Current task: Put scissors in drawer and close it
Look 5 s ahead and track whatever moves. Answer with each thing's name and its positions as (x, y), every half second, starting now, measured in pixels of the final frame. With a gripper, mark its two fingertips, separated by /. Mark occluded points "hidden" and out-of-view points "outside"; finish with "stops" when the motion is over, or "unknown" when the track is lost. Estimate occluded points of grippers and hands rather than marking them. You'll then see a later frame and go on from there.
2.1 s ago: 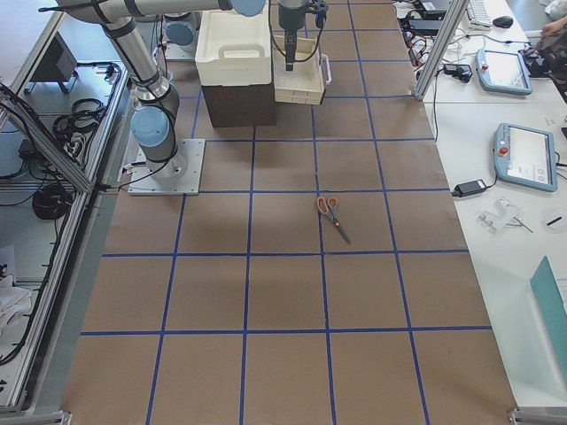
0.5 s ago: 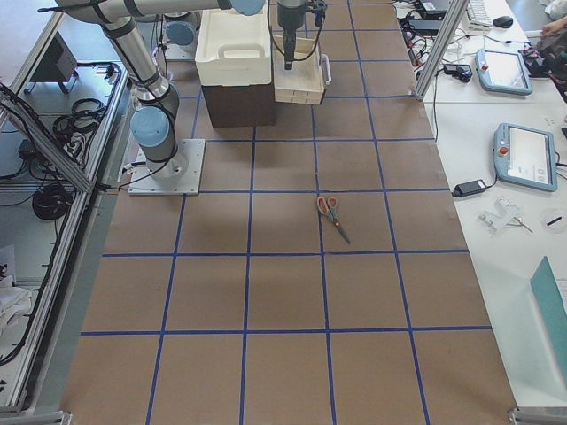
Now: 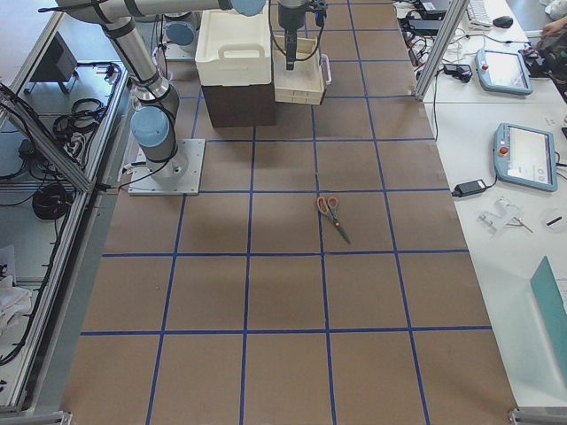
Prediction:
robot's right gripper: (289, 52)/(290, 69) (289, 53)/(289, 71) (289, 62)/(296, 79) (292, 86)/(306, 104) (297, 131)/(317, 149) (313, 173)/(338, 187) (315, 192)/(341, 202) (324, 203)/(350, 205) (330, 207)/(354, 202) (333, 210)/(356, 202) (329, 214)/(352, 208)

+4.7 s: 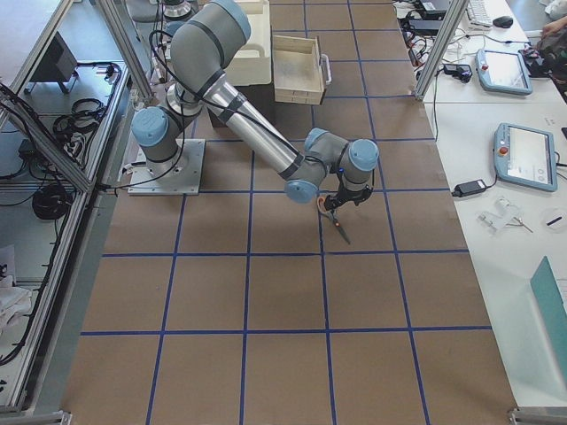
orange-handled scissors: (333, 217) (333, 217) (333, 217) (336, 216) (338, 214) (343, 203) (337, 159) (329, 106) (314, 78) (300, 61) (297, 63)
robot's right gripper: (332, 211)/(355, 204) (327, 215)/(350, 209) (325, 219)/(347, 213) (331, 221)/(347, 216) (336, 220)/(344, 218) (341, 211)/(349, 208) (334, 165)/(342, 164) (325, 114)/(333, 114) (309, 81)/(317, 81) (294, 63)/(301, 64) (289, 62)/(295, 63)

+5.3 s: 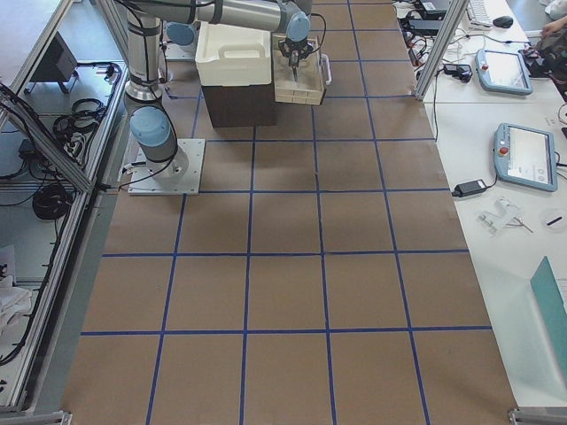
orange-handled scissors: (294, 64) (295, 66) (295, 67) (295, 67) (295, 67) (295, 67) (295, 67) (295, 67) (293, 67) (288, 67) (282, 67)
wooden drawer with white handle: (299, 70) (299, 70) (299, 70) (299, 70) (299, 70) (299, 70) (299, 70) (299, 70) (298, 70) (292, 69) (287, 68)
robot's left gripper: outside outside outside (326, 10)/(328, 22) (340, 27)/(343, 39) (350, 46)/(356, 58) (346, 62)/(352, 74) (340, 69)/(344, 83) (332, 71)/(334, 85) (327, 67)/(329, 81) (320, 61)/(322, 75)
robot's right gripper: (290, 65)/(296, 66) (288, 56)/(304, 58) (297, 43)/(311, 55) (308, 49)/(312, 66) (297, 52)/(299, 69) (295, 54)/(296, 72) (293, 51)/(293, 69) (291, 52)/(291, 70) stops

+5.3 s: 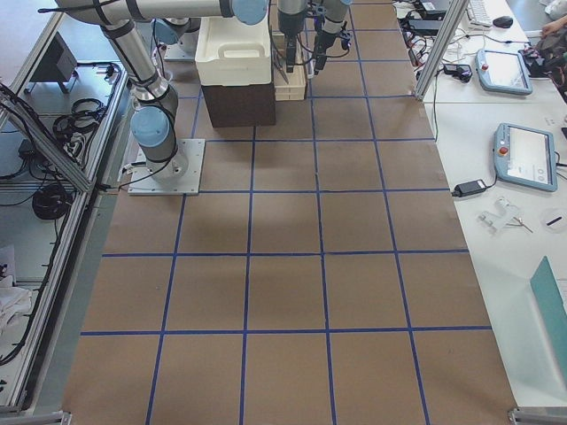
wooden drawer with white handle: (283, 67) (270, 67) (261, 67) (253, 67) stops
robot's left gripper: (313, 58)/(314, 73) (302, 54)/(302, 69) (289, 54)/(289, 70) (284, 52)/(282, 68) (302, 51)/(302, 66) (316, 29)/(317, 44) (312, 12)/(312, 25) outside/(307, 2) outside outside outside
robot's right gripper: (290, 54)/(290, 72) (289, 55)/(290, 72) (289, 55)/(290, 72) (289, 55)/(290, 73) (289, 55)/(290, 73) (289, 56)/(290, 73) (293, 52)/(294, 70) (295, 53)/(295, 70) (298, 57)/(299, 74) stops

